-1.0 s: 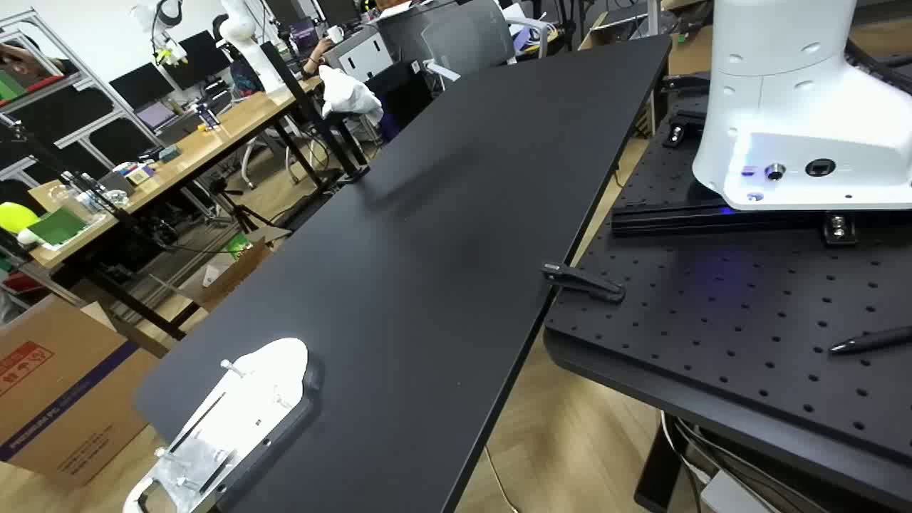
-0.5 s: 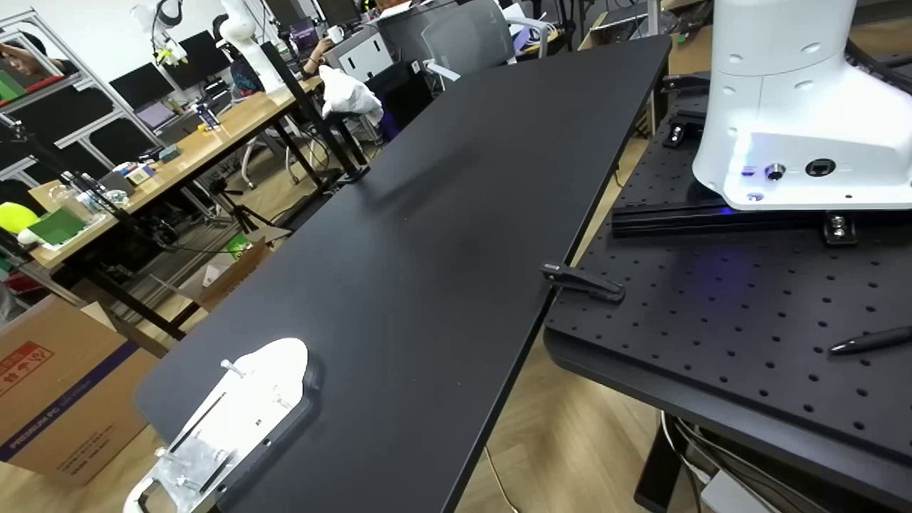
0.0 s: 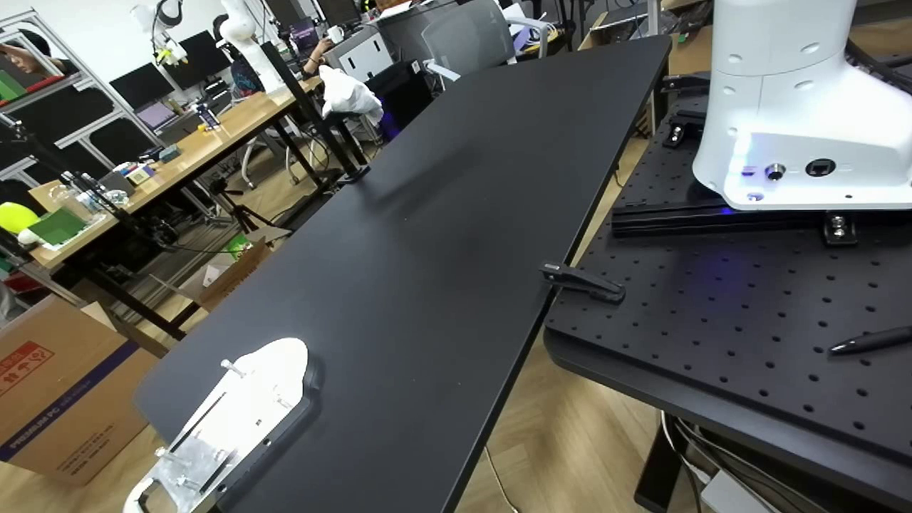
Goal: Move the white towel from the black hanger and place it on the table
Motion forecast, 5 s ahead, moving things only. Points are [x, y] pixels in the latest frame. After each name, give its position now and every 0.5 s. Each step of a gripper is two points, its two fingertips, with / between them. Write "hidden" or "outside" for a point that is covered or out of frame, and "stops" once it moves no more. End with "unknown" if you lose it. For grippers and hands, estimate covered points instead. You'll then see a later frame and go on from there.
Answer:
white towel: [349, 97] [349, 97] [349, 97] [349, 97] [349, 97] [349, 97] [349, 97] [350, 99] [361, 124] [382, 174] [411, 178]
black robot gripper: outside outside outside outside outside [308, 70]/[339, 56] [320, 85]/[338, 75] [328, 92]/[336, 89] [336, 107]/[344, 103] [355, 133]/[364, 129] [386, 141]/[394, 137]

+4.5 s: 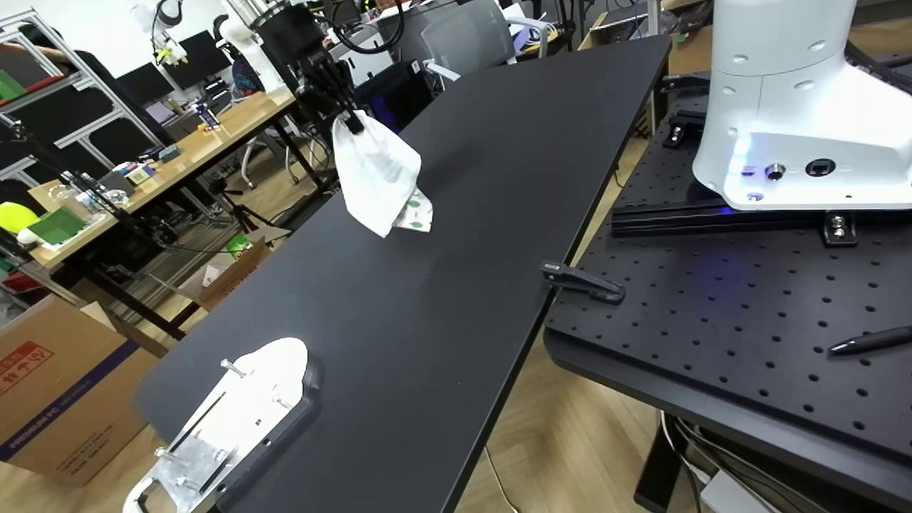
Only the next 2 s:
white towel: [380, 174] [409, 178] [437, 182] [450, 185] [450, 185]
black robot gripper: [353, 133]/[362, 128] [384, 141]/[392, 137] [414, 149]/[423, 145] [414, 151]/[426, 138] [402, 150]/[418, 127]

